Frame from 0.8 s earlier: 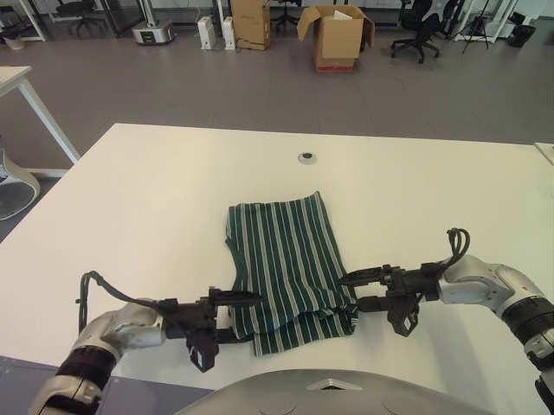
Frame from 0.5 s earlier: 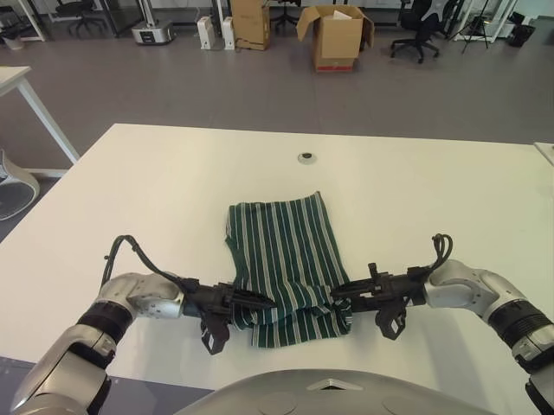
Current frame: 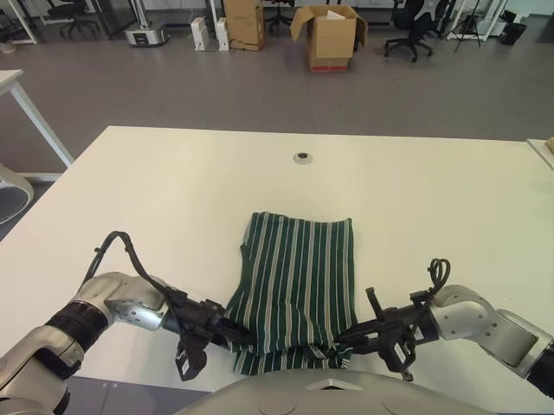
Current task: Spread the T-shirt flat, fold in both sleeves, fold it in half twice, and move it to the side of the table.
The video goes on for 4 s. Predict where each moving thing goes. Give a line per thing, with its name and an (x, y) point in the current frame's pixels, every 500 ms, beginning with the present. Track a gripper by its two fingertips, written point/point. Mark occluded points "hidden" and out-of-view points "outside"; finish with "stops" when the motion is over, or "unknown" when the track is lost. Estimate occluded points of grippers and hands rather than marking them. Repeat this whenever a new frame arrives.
green striped T-shirt: (296, 294) (305, 262) (312, 218) (311, 215) (309, 210) (265, 207) (97, 219) stops
left gripper: (255, 338)/(253, 342) (267, 284)/(266, 288) (280, 192)/(280, 196) (282, 176)/(282, 186) (288, 184)/(287, 195) (253, 198)/(252, 206) (108, 210)/(109, 214) (198, 138)/(209, 135) (233, 156)/(244, 155)
right gripper: (334, 341)/(338, 345) (350, 289)/(351, 294) (356, 206)/(356, 210) (358, 190)/(358, 196) (363, 176)/(358, 182) (377, 161)/(366, 165) (418, 163)/(405, 164) (416, 167)/(403, 165) (421, 176)/(407, 173)

